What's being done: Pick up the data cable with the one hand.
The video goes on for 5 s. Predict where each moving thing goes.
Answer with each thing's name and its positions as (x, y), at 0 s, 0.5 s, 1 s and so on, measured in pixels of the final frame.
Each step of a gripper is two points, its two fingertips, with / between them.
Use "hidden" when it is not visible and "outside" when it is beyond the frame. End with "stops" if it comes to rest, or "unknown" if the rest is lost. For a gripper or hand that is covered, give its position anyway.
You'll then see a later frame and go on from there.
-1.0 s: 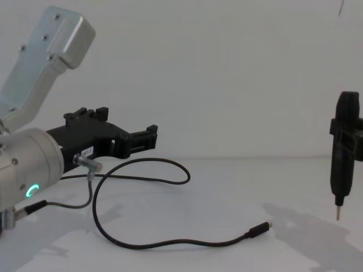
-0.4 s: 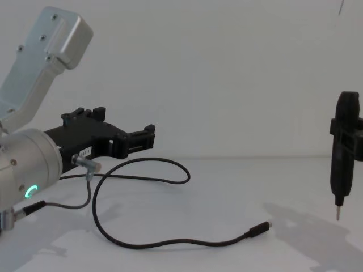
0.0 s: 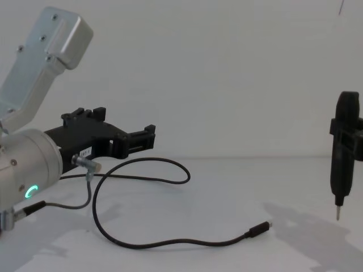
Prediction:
black data cable: (142, 205) (142, 205) (142, 205) (142, 205) (142, 205) (142, 205) (142, 205) (142, 205) (140, 202) (131, 200) (134, 193)
black voltage tester pen: (344, 150) (344, 150) (344, 150) (344, 150) (344, 150) (344, 150) (344, 150) (344, 150) (344, 150) (344, 150) (345, 129)
left gripper: (151, 137)/(102, 115) (163, 139)/(116, 116) (183, 152)/(142, 124) (195, 173)/(160, 145) (199, 199)/(171, 172) (198, 219)/(173, 192) (192, 237)/(170, 207) (190, 245)/(170, 214) (186, 242)/(174, 222) (180, 234)/(176, 226) (187, 219)/(185, 213)
right gripper: (342, 131)/(335, 126) (342, 131)/(335, 126) (342, 131)/(335, 126) (342, 131)/(335, 126) (342, 131)/(335, 126) (342, 131)/(335, 126) (342, 131)/(335, 126) (342, 131)/(335, 126) (342, 131)/(335, 126) (342, 131)/(335, 126) (346, 110)/(338, 106)

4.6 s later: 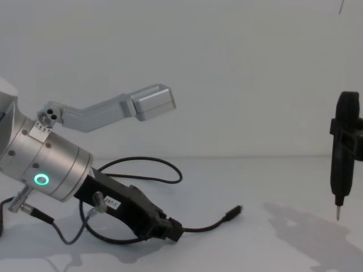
black data cable: (129, 200) (136, 192) (142, 184) (145, 177) (148, 171) stops
black voltage tester pen: (344, 150) (346, 124) (344, 102) (338, 83) (329, 68) (315, 69) (307, 71) (304, 72) (301, 74) (301, 73) (302, 70)
left gripper: (178, 233)/(176, 227) (189, 216)/(187, 210) (199, 200)/(197, 194) (205, 187)/(203, 182) (211, 176)/(208, 171) stops
right gripper: (342, 131)/(335, 126) (347, 104)/(339, 101) (347, 80)/(340, 78) (341, 60)/(334, 59) (333, 44)/(326, 44) (317, 45)/(312, 44) (308, 47)/(303, 47) (303, 49)/(299, 49) (300, 51)/(297, 50) (300, 50)/(297, 49) (301, 47)/(297, 46)

